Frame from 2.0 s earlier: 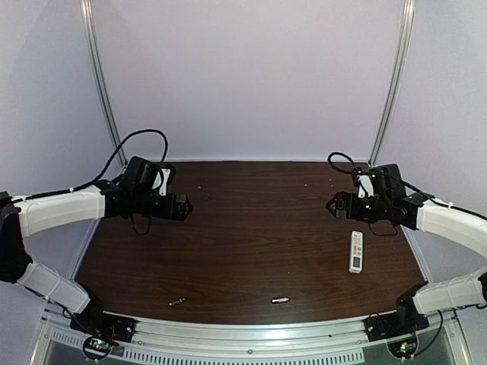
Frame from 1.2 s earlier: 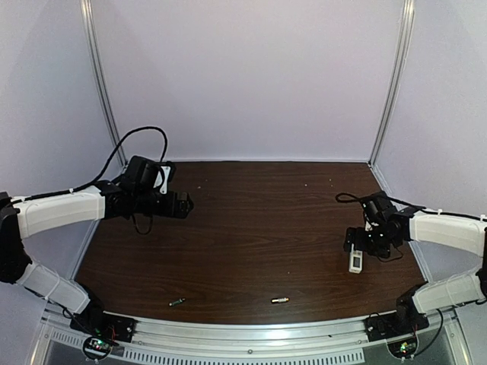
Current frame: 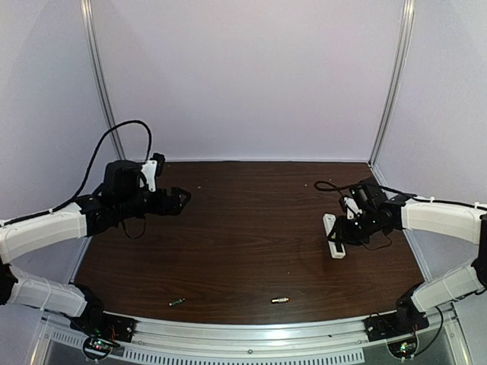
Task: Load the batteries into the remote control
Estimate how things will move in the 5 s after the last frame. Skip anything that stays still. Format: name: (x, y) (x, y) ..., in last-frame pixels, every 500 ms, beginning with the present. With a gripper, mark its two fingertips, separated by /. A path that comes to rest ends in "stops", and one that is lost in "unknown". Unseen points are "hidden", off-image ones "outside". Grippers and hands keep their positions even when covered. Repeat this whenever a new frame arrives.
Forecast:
white remote control: (334, 236) (298, 227) (285, 251) (276, 271) (275, 274) (271, 261) (256, 212) (256, 194) (261, 192) (267, 190) (273, 187)
white battery cover: hidden hidden hidden hidden hidden hidden (241, 224) (244, 213) (248, 214) (252, 210) (257, 203)
robot's left gripper: (167, 193)/(190, 196) (206, 199)/(219, 229) (251, 235)/(247, 267) (261, 248)/(253, 274) (257, 260)/(254, 266) (254, 254)/(252, 263) (241, 212)/(241, 221) (246, 201)/(245, 206) (255, 208)/(254, 211) (253, 195)/(249, 210) (224, 177)/(235, 184)
robot's right gripper: (329, 238)/(338, 240) (296, 231)/(302, 231) (284, 256)/(289, 256) (271, 276)/(277, 275) (267, 275)/(274, 274) (276, 207)/(293, 201) (304, 145)/(321, 138) (276, 184)/(283, 174) (259, 193)/(262, 189) (260, 187)/(261, 185) (273, 181)/(276, 181)

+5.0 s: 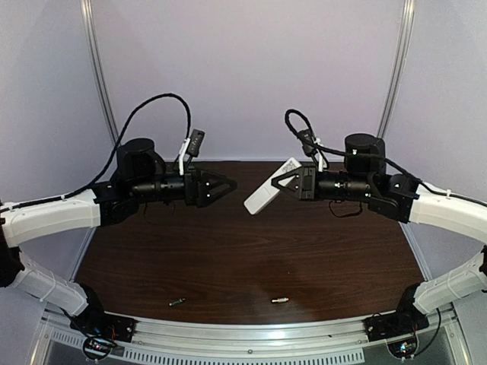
white remote control: (273, 186) (272, 179) (271, 180) (272, 179) (274, 178) (277, 177) (285, 179) (297, 184) (302, 188) (303, 191) (303, 193)
white battery cover: (257, 202) (254, 193) (254, 194) (254, 194) (251, 193) (248, 195) (244, 194) (240, 189) (223, 213) hidden hidden
robot's left gripper: (226, 179)/(236, 185) (243, 199)/(253, 194) (252, 195)/(261, 188) (253, 191)/(259, 186) (252, 192)/(258, 187) (251, 193)/(256, 189) (250, 192)/(253, 190) (248, 186)/(248, 186) (216, 206)/(216, 206) (222, 235)/(222, 235) (222, 242)/(223, 242)
robot's right gripper: (273, 182)/(276, 182) (272, 174)/(275, 175) (271, 176)/(274, 178) (271, 176)/(274, 177) (274, 172)/(277, 174) (278, 172)/(281, 174) (282, 173)/(285, 175) (296, 177)/(299, 179) (305, 180)/(308, 182) (304, 189)/(307, 191) (305, 190)/(308, 192)

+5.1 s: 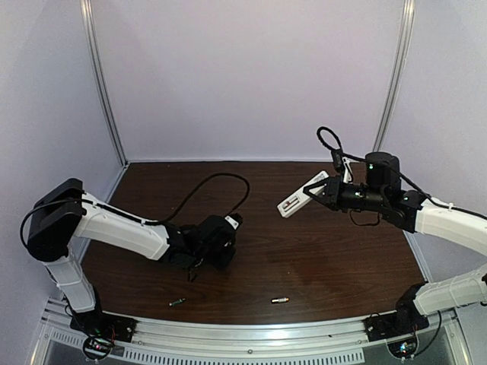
white remote control: (304, 194) (304, 196) (303, 197) (297, 205) (288, 214) (279, 218) (280, 221) (283, 224) (284, 223) (284, 215) (290, 212)
robot's left gripper: (226, 247)/(226, 247) (233, 252)/(234, 252) (220, 249)/(234, 249) (209, 220)/(226, 229) (246, 213)/(261, 230) (263, 231)/(276, 248) (266, 239)/(275, 251) (268, 236)/(276, 244) (273, 237)/(281, 245) (272, 230)/(282, 234) (249, 229)/(269, 240)
robot's right gripper: (305, 190)/(308, 192) (305, 192)/(308, 194) (305, 192)/(308, 194) (301, 196)/(303, 198) (284, 219)/(286, 220) (278, 217)/(280, 218) (279, 220)/(281, 222) (279, 217)/(281, 219) (278, 206)/(281, 209) (278, 201)/(281, 205) (287, 197)/(289, 199)

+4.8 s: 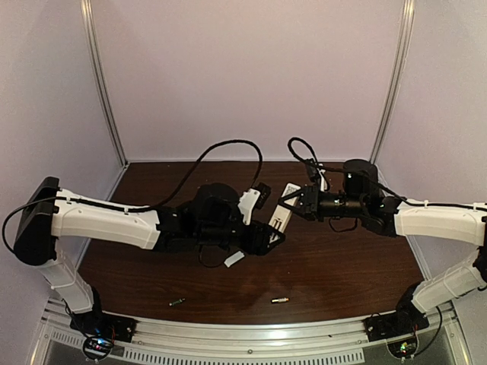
white remote control: (284, 214) (297, 210) (298, 217) (299, 217) (298, 218) (293, 223) (288, 230) (286, 232) stops
green battery: (177, 302) (177, 302) (177, 302) (177, 302) (183, 295) (219, 250) (256, 230) (271, 232) (279, 236) (279, 243) (279, 245)
robot's left gripper: (268, 229)/(284, 237) (215, 253)/(229, 264) (173, 293)/(182, 301) (179, 296)/(185, 303) (178, 302)/(181, 305) (210, 270)/(212, 271) (260, 227)/(262, 228) (271, 229)/(273, 230) (281, 234)/(283, 236) (279, 241)/(280, 242) (277, 241)/(280, 244)
robot's right gripper: (279, 201)/(282, 204) (296, 196)/(299, 198) (297, 205)/(299, 207) (297, 204)/(299, 206) (297, 204)/(299, 207) (296, 207)/(298, 209) (284, 218)/(287, 220) (283, 219)/(286, 222) stops

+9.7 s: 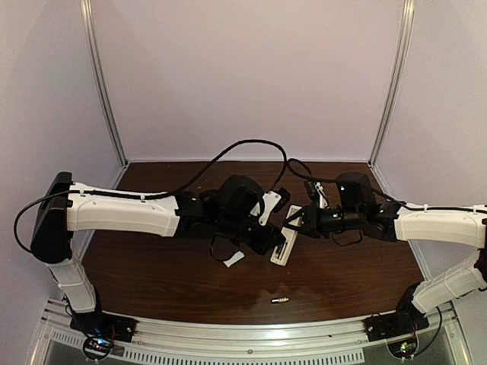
robot's left gripper: (281, 238)/(283, 240) (283, 239)/(285, 241) (281, 239)/(283, 240) (281, 238)/(283, 240) (274, 237)/(284, 244) (258, 231)/(270, 236) (269, 229)/(278, 230) (272, 236)/(281, 235) (277, 233)/(282, 230) stops
robot's right gripper: (283, 224)/(287, 226) (284, 224)/(287, 226) (284, 223)/(287, 225) (284, 223)/(287, 225) (284, 224)/(288, 226) (283, 221)/(287, 223) (282, 217)/(285, 219) stops

